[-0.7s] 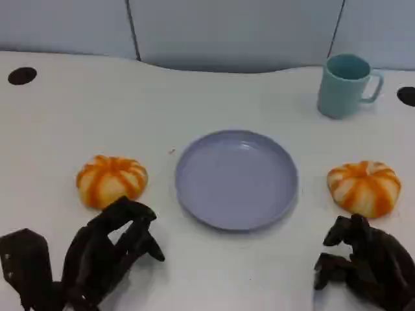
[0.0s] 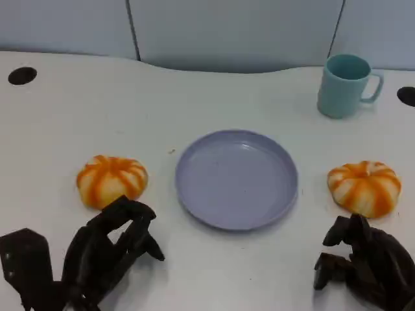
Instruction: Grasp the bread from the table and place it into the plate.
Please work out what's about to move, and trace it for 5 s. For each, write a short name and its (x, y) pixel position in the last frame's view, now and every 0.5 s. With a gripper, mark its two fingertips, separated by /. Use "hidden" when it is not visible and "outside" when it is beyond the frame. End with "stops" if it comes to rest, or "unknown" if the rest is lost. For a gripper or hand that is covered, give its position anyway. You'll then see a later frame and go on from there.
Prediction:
orange striped bread bun: (112, 182) (112, 182) (112, 182) (112, 182) (112, 182) (112, 182) (112, 182) (114, 183) (114, 183) (111, 179) (117, 156)
left gripper: (144, 222)/(154, 216) (143, 221)/(154, 213) (138, 219)/(154, 195) (129, 217)/(153, 167) (120, 214)/(153, 139) (106, 211)/(138, 151) (104, 207)/(133, 154) (109, 206)/(135, 159) (111, 205)/(134, 163) (106, 201)/(128, 160) (113, 182)/(130, 143)
right gripper: (316, 287)/(325, 243) (316, 287)/(324, 243) (313, 286)/(322, 242) (310, 285)/(319, 241) (307, 283)/(316, 240) (306, 286)/(315, 244) (309, 290)/(318, 246) (314, 298)/(323, 253) (317, 303)/(327, 257) (312, 296)/(322, 250) (305, 287)/(315, 242)

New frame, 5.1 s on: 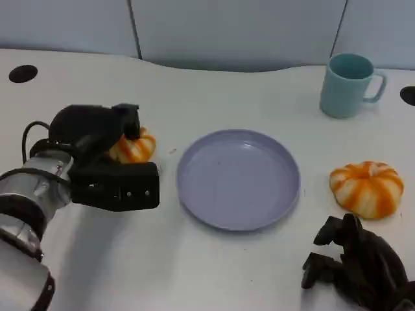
orange striped bread bun: (121, 148) (171, 123) (227, 138) (241, 160) (242, 171) (243, 179) (244, 187) stops
left gripper: (118, 175)/(133, 136) (169, 151)/(181, 112) (220, 164)/(239, 129) (230, 184)/(254, 153) (233, 185)/(256, 144) (236, 181)/(258, 126) (239, 177)/(261, 109) (222, 161)/(230, 100) (165, 168)/(176, 131) (151, 201)/(158, 187) (147, 210)/(152, 200)
right gripper: (305, 287)/(315, 243) (309, 290)/(318, 245) (309, 294)/(318, 249) (308, 298)/(317, 252) (307, 298)/(316, 253) (307, 299)/(316, 254) (306, 299)/(315, 255) (306, 297)/(315, 253) (306, 296)/(314, 251) (307, 297)/(315, 252) (310, 296)/(318, 251)

